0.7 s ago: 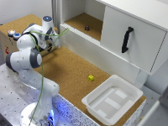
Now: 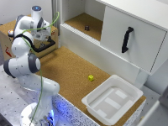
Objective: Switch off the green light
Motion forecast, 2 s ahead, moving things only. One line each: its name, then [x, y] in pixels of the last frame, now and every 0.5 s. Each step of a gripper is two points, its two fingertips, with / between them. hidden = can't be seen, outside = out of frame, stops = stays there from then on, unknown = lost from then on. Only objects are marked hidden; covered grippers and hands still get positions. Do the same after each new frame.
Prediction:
gripper: [45, 36]/[35, 34] [37, 31]/[26, 31] [27, 30]/[17, 32] [22, 31]/[19, 32] [23, 34]/[23, 34]

